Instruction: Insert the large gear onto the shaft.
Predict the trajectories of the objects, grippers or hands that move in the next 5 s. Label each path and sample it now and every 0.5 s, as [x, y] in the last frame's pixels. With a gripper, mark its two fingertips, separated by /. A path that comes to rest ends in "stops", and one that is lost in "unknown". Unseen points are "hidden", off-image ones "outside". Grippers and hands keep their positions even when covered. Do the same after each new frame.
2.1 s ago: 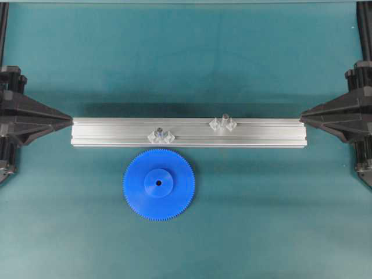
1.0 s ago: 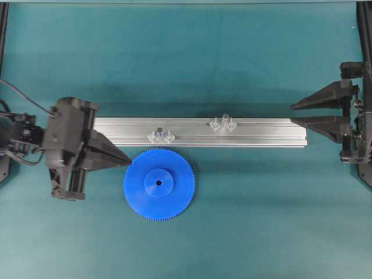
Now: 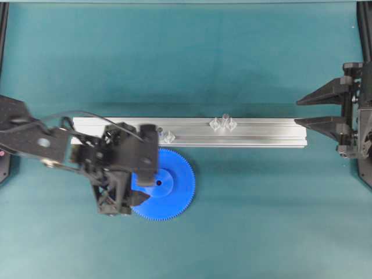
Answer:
robot's left gripper: [153, 161]/[150, 200] [164, 167]/[161, 205] [162, 167]/[159, 204] [165, 159]/[163, 196] [167, 166]/[164, 202] [167, 166]/[164, 202] [161, 169]/[157, 205] [157, 169]/[154, 205] [155, 172]/[150, 208] [157, 173]/[153, 208] [161, 175]/[158, 207]
robot's right gripper: [296, 124]/[298, 100] [297, 124]/[300, 101] [300, 127]/[302, 104] [302, 130]/[304, 106] [302, 130]/[304, 107] [303, 132]/[304, 109] stops

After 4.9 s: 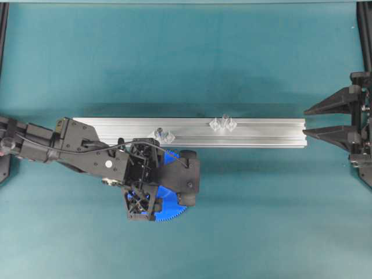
large blue gear: [159, 184] [158, 191] [170, 192] [190, 166] [210, 140] [227, 120] [235, 115] [232, 116] [230, 117] [229, 117] [227, 117]
robot's left gripper: [160, 175]/[157, 207] [163, 177]/[160, 208] [175, 173]/[170, 206] [197, 141]/[189, 176] [218, 108]/[208, 142] [239, 101]/[229, 134] [246, 95]/[236, 129] [243, 103]/[233, 135] [238, 99]/[229, 131] [226, 98]/[217, 129] [226, 97]/[218, 128]
robot's right gripper: [305, 134]/[306, 110] [305, 134]/[306, 110] [305, 134]/[306, 110] [306, 133]/[307, 109] [310, 132]/[311, 109] [310, 132]/[311, 108] stops

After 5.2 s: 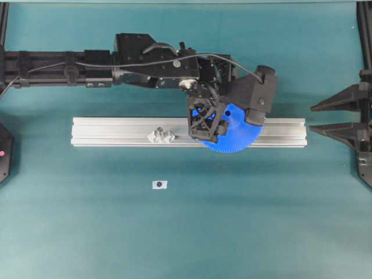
robot's left gripper: [226, 95]/[219, 126] [225, 95]/[217, 127] [223, 94]/[216, 126] [227, 90]/[220, 124] [236, 88]/[229, 122] [237, 86]/[230, 122] [237, 90]/[232, 126] [237, 93]/[233, 129] [241, 92]/[238, 129] [251, 86]/[248, 125] [247, 74]/[244, 116]

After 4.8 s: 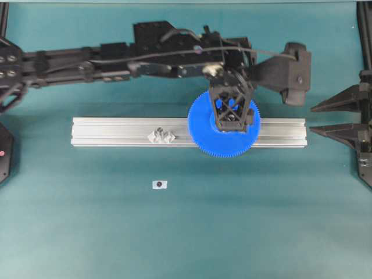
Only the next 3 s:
robot's left gripper: [252, 82]/[250, 122] [215, 73]/[213, 115] [174, 74]/[175, 117] [141, 83]/[142, 124] [99, 95]/[98, 136] [51, 98]/[50, 140] [54, 110]/[53, 148]
robot's right gripper: [312, 131]/[313, 107] [317, 131]/[318, 107] [318, 133]/[319, 109] [323, 134]/[323, 110] [322, 133]/[323, 109] [319, 132]/[320, 109] [317, 138]/[318, 116]

